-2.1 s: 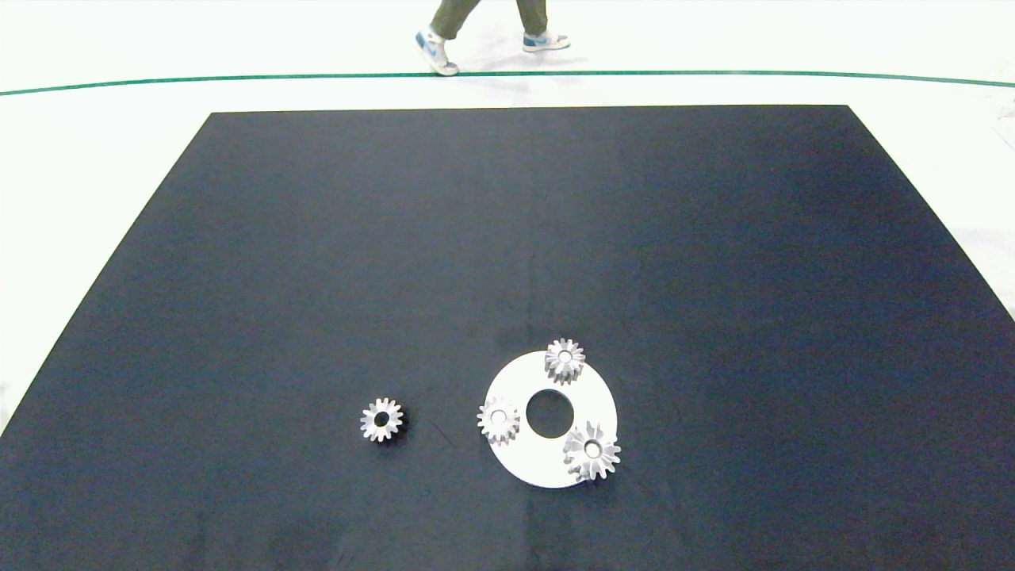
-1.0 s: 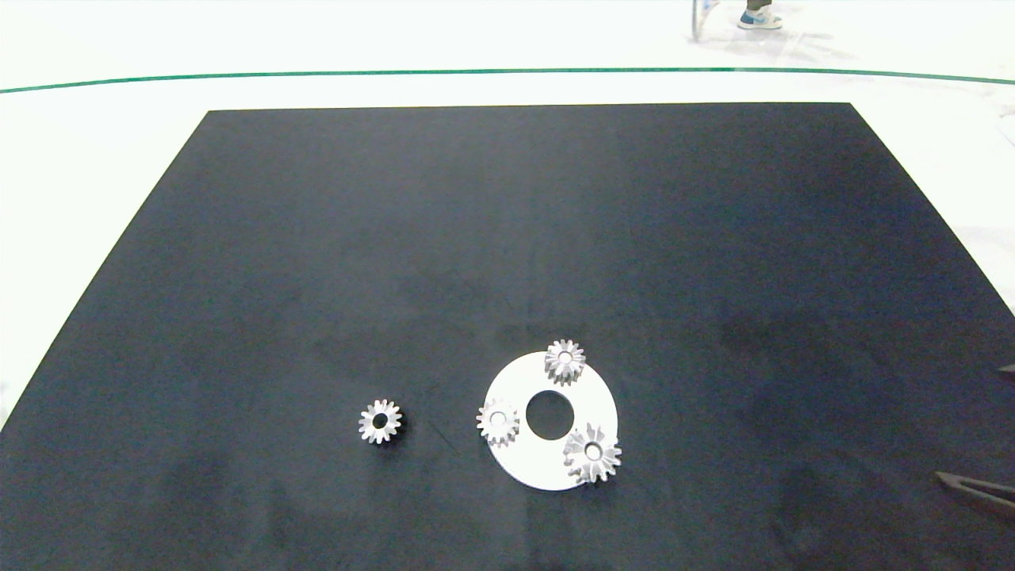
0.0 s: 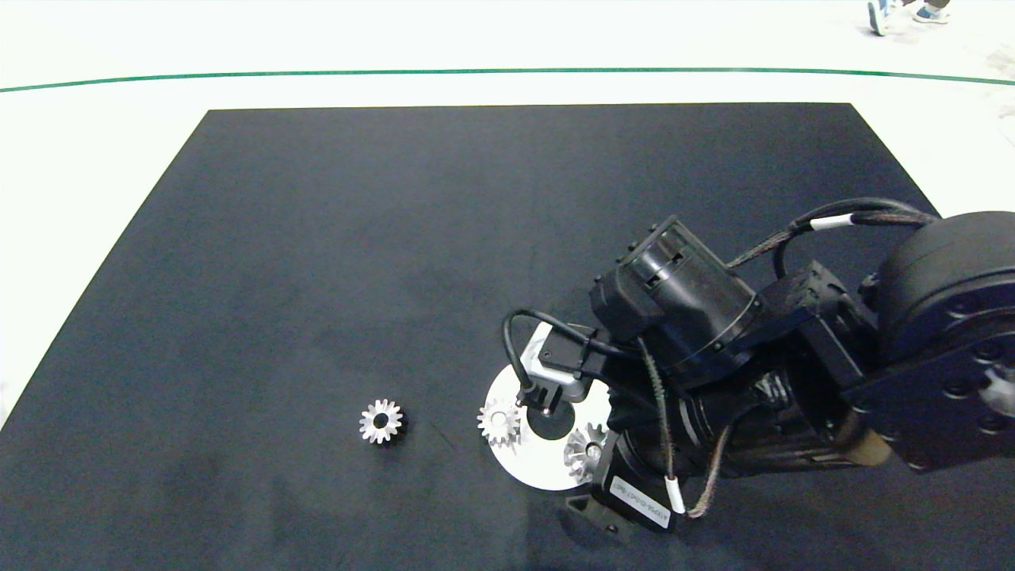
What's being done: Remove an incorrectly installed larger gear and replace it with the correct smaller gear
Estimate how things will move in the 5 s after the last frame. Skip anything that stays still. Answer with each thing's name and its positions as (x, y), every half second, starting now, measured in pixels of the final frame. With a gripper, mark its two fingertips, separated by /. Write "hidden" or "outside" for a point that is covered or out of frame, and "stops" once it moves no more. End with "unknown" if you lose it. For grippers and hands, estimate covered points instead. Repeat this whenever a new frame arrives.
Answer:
large silver gear: (593, 454) (593, 454) (593, 454) (593, 454) (589, 454) (600, 442) (613, 429) (663, 438) (700, 462) stops
robot's left gripper: outside outside outside outside outside outside outside outside outside outside (241, 283)/(342, 319)
robot's right gripper: (571, 493)/(610, 391) (571, 491)/(602, 409) (579, 482)/(602, 417) (584, 480)/(602, 429) (582, 471)/(595, 437) (589, 472)/(601, 441) (596, 452)/(609, 417) (687, 461)/(700, 432) (679, 510)/(723, 421) (784, 506)/(839, 396) outside

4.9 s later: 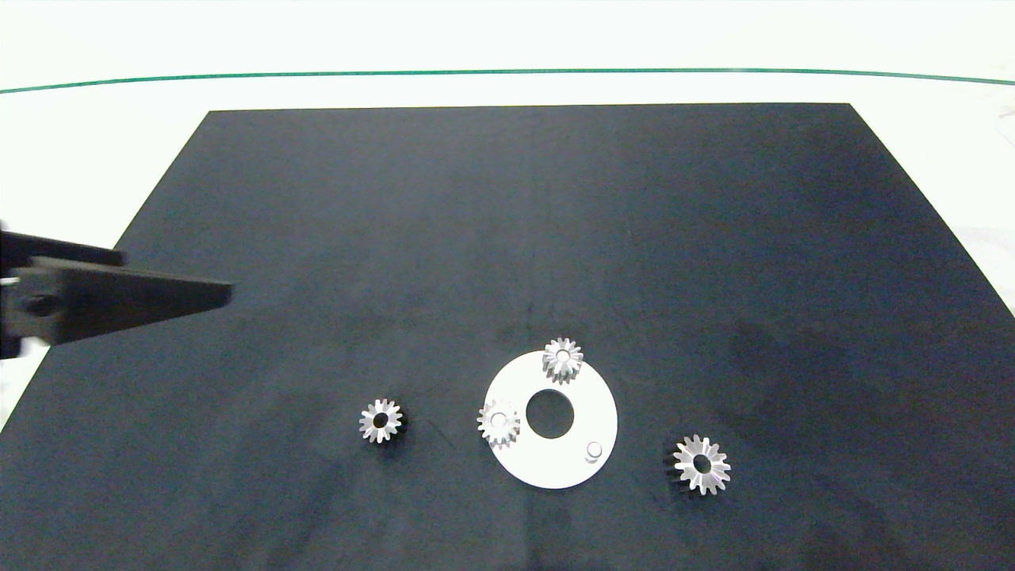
small silver gear: (381, 420) hidden (381, 420) (381, 420) (381, 420) (381, 420) (381, 420) (381, 417) (391, 391) (448, 390) (557, 408)
robot's left gripper: (119, 258)/(228, 292) (338, 346)/(427, 393) (358, 379)/(431, 444) (360, 390)/(429, 456) (362, 396)/(416, 451) (355, 398)/(398, 441) (360, 402)/(393, 436) (364, 407)/(388, 432) (374, 369)/(392, 387) (435, 378)/(456, 406) (548, 386)/(570, 419)

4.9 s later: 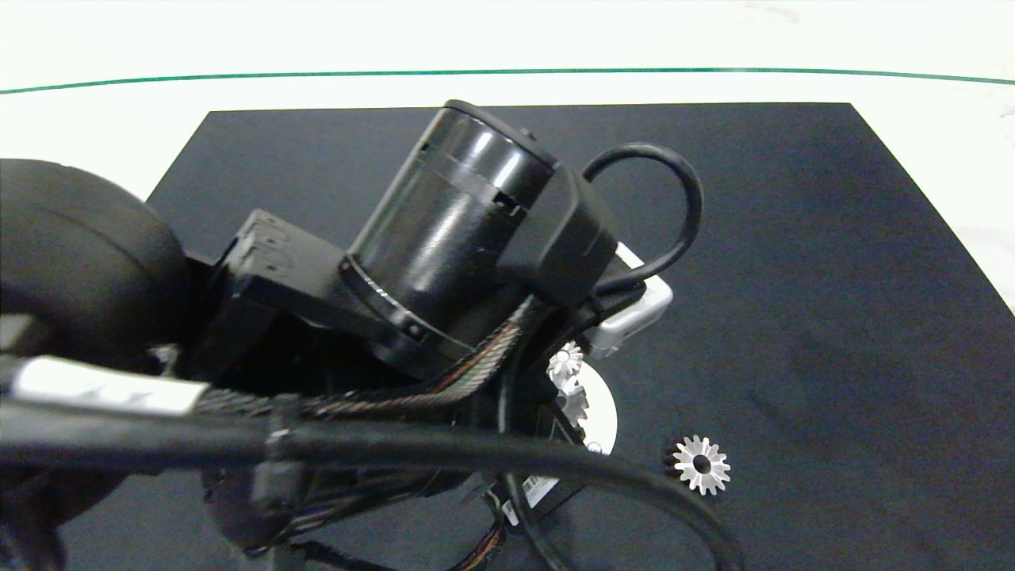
robot's left gripper: (543, 383)/(566, 415) (566, 417)/(585, 448) (595, 424)/(614, 454) (586, 413)/(603, 441) (574, 415)/(591, 443) (572, 422)/(588, 450) (589, 426)/(606, 453) (582, 427)/(599, 454) (582, 413)/(600, 441) (573, 399)/(593, 427) (615, 383)/(637, 409)

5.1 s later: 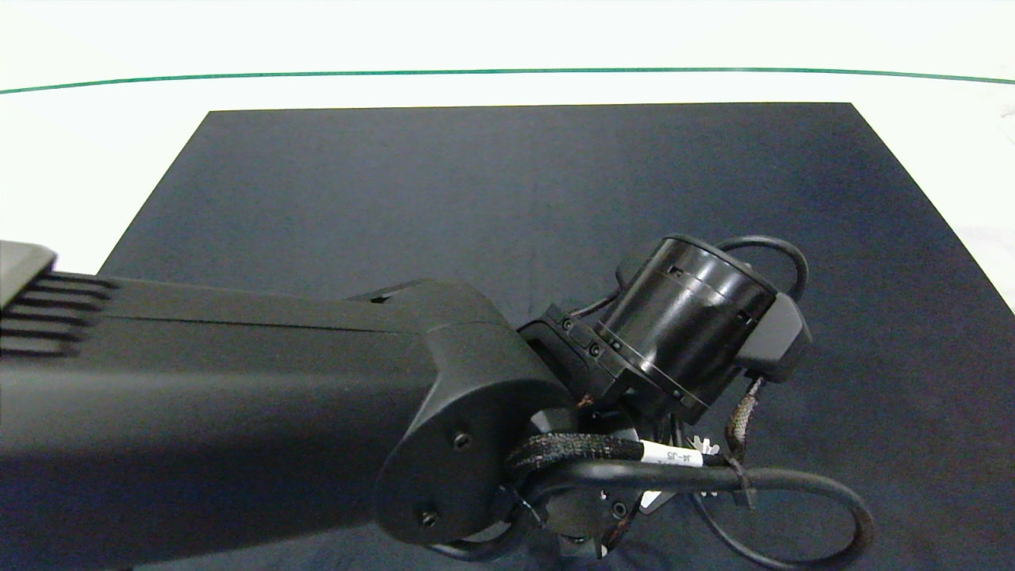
robot's left gripper: (617, 384)/(640, 410) (591, 375)/(665, 469) (565, 383)/(637, 477) (584, 369)/(667, 453) (580, 386)/(664, 463) (558, 373)/(639, 447) (524, 358)/(601, 448) (523, 419)/(592, 519) (513, 451)/(574, 557) (512, 411)/(585, 506) (553, 373)/(642, 447)

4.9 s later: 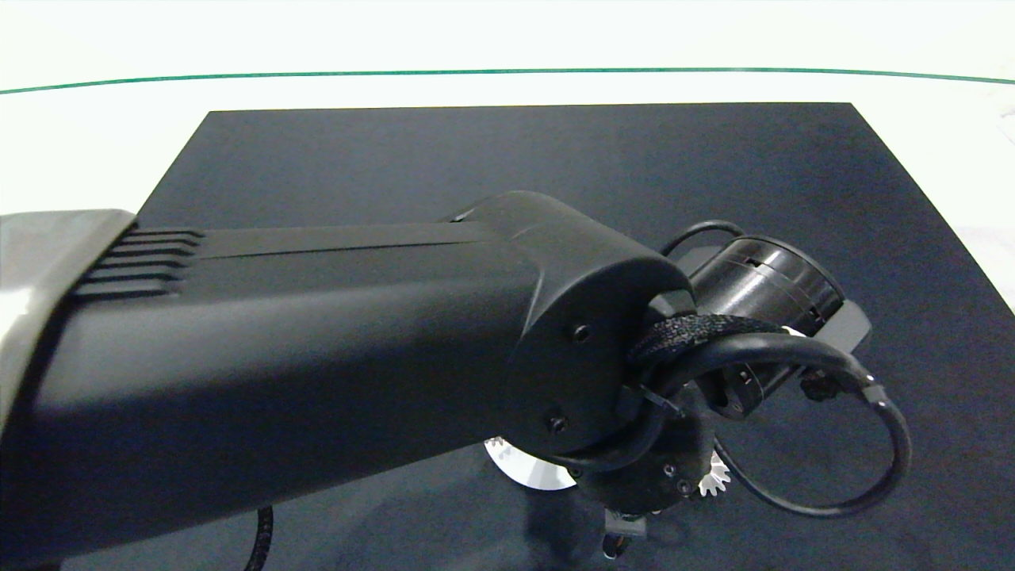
small silver gear: hidden hidden hidden hidden hidden hidden hidden hidden (549, 368) (483, 361) (489, 409)
robot's left gripper: (553, 376)/(642, 451) (560, 356)/(645, 419) (564, 365)/(634, 418) (565, 392)/(619, 436) (576, 406)/(615, 439) (585, 416)/(611, 439) (592, 424)/(605, 436) (592, 399)/(605, 408) (547, 363)/(562, 370) (462, 347)/(478, 351) (479, 409)/(494, 415)
robot's right gripper: outside outside outside outside outside outside outside outside outside outside/(819, 123) outside

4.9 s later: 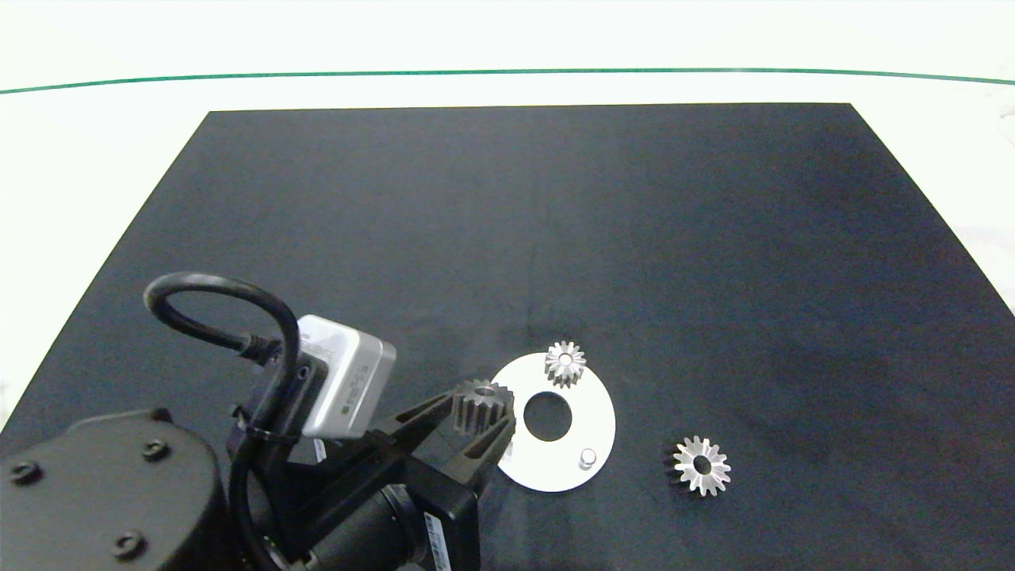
small silver gear: (482, 408) (531, 419) (570, 432) (580, 449) (580, 447) (577, 455) (577, 454) (583, 452) (588, 450) (592, 447) (595, 443)
robot's left gripper: (469, 401)/(485, 407) (541, 397)/(557, 403) (561, 433)/(576, 441) (568, 448)/(582, 456) (568, 445)/(582, 453) (569, 455)/(582, 463) (567, 450)/(581, 458) (572, 444)/(585, 453) (579, 440)/(592, 449) stops

